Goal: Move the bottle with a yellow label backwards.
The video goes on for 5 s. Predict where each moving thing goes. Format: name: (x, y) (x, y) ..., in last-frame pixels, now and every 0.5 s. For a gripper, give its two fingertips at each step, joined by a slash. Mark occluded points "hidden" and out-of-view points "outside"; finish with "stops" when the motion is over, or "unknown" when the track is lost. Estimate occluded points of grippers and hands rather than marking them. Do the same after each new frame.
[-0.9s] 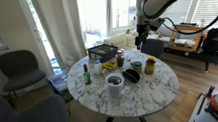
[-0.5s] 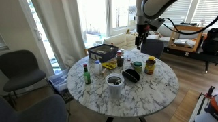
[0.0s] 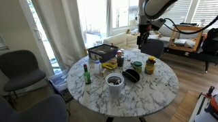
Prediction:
brown bottle with yellow label and cap: (150, 65) (150, 65) (150, 65) (150, 65) (150, 65) (150, 65) (150, 65) (150, 65) (150, 65) (151, 61) (154, 47)
gripper: (145, 43)/(140, 49) (159, 49)/(156, 53) (162, 49)/(158, 52) (160, 49)/(156, 52) (156, 54)/(152, 56) (155, 54)/(151, 56) (154, 56)/(150, 58) (154, 57)/(150, 59) (152, 58)/(150, 60) (153, 55)/(151, 56) (157, 43)/(156, 44)

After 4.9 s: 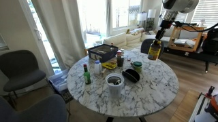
brown bottle with yellow label and cap: (155, 50) (151, 38) (145, 30) (142, 30) (139, 35) (126, 39) (123, 44) (121, 48) (122, 50) (122, 51) (122, 52)
gripper: (157, 43)/(155, 44) (155, 34)/(153, 35) (147, 22)/(145, 22) (146, 22)/(143, 22) (142, 29)/(140, 29) (129, 33)/(127, 33) (127, 34)/(125, 35) (123, 43)/(120, 44) (123, 45)/(120, 46) (123, 40)/(119, 42) (119, 35)/(116, 36)

